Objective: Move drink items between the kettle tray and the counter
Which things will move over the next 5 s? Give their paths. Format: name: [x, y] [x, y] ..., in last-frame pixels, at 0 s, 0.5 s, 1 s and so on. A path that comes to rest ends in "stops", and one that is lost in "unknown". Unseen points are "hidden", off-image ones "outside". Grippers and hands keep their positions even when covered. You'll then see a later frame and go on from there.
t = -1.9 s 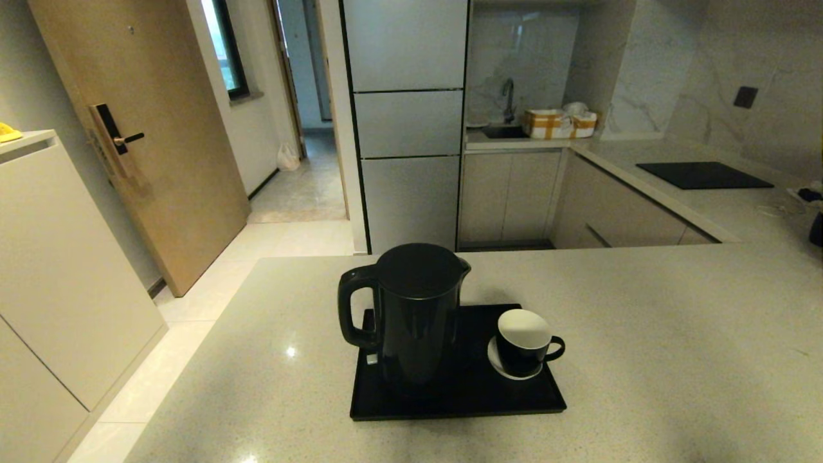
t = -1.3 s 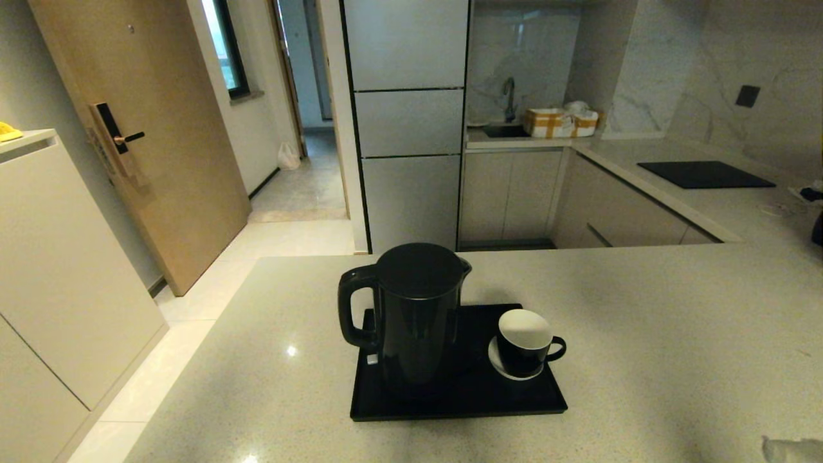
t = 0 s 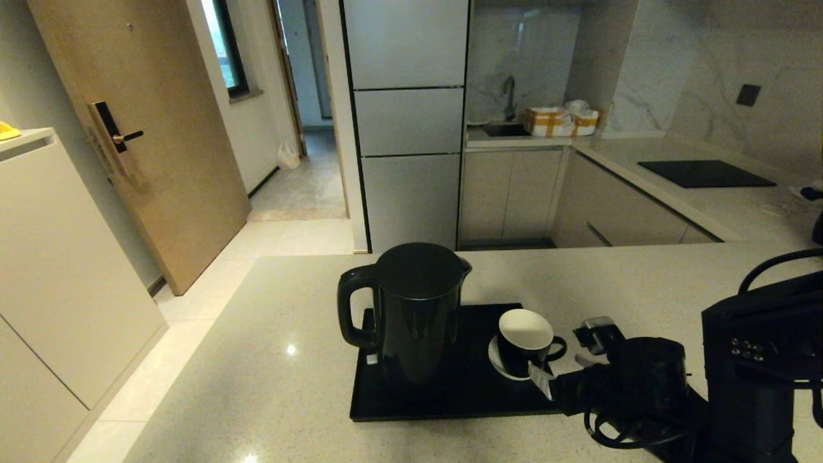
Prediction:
black mug with white interior: [527, 342] [527, 342] [527, 342] [527, 342] [529, 340] [527, 338] [527, 338] [530, 338] [535, 335] [556, 329] [596, 329]
robot's right gripper: [569, 370] [553, 379] [546, 370] [545, 368] [540, 356] [530, 338] [530, 344] [531, 346] [537, 341] [560, 335] [604, 332]

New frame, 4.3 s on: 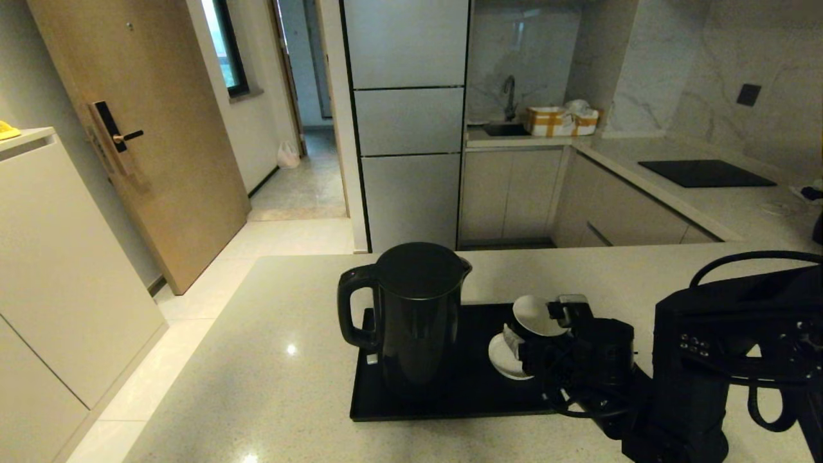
black mug with white interior: [541, 329] [585, 329] [617, 327] [638, 323] stops
robot's right gripper: [543, 336] [581, 334] [628, 329] [638, 326] [639, 329] [639, 329] [640, 333] [651, 351] [669, 337] outside outside

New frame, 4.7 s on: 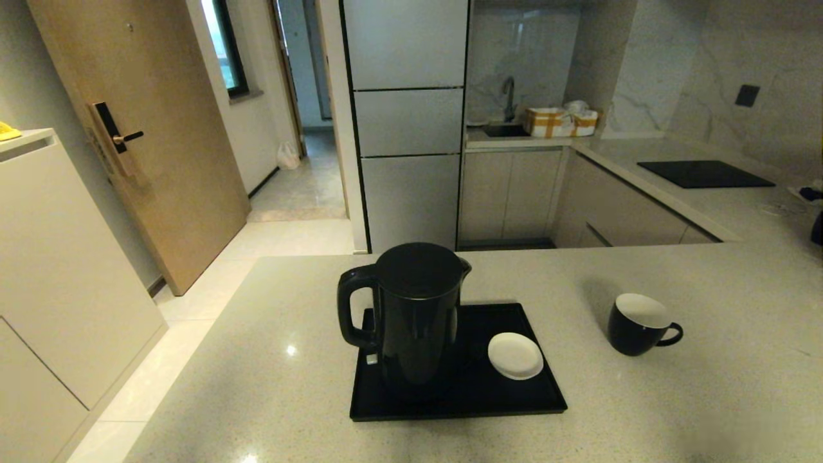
robot's left gripper: outside outside outside outside outside outside outside [251, 424] [292, 386] [328, 379] [323, 350]

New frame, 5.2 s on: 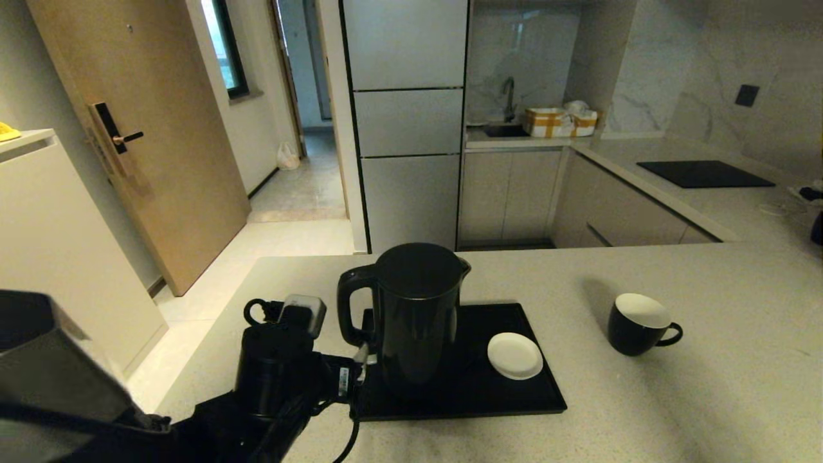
black electric kettle: [410, 316] [410, 316] [410, 316] [410, 316] [410, 316] [409, 316] [405, 316] [400, 317] [388, 308] [350, 293] [307, 303]
robot's left gripper: [326, 346] [328, 328] [335, 321] [338, 312] [331, 305] [334, 296] [336, 301] [332, 294] [319, 279] [290, 269] [232, 292]

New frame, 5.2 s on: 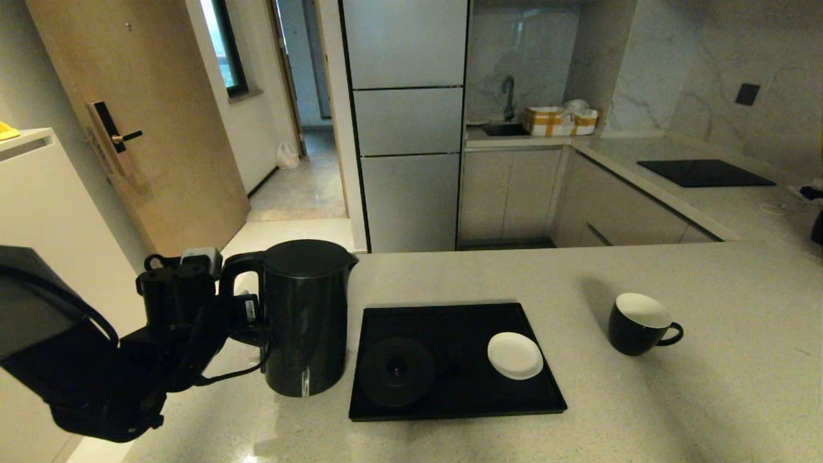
robot's left gripper: [228, 297] [228, 320] [225, 351] [199, 366] [120, 330] outside outside outside outside stops

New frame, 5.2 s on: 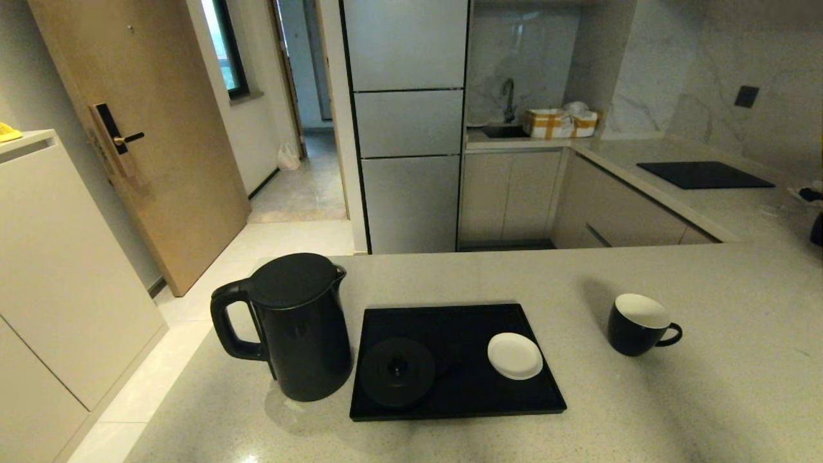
robot's left gripper: outside outside outside outside outside [8, 449] [170, 366] [200, 330] [216, 328] [229, 315] [236, 320]

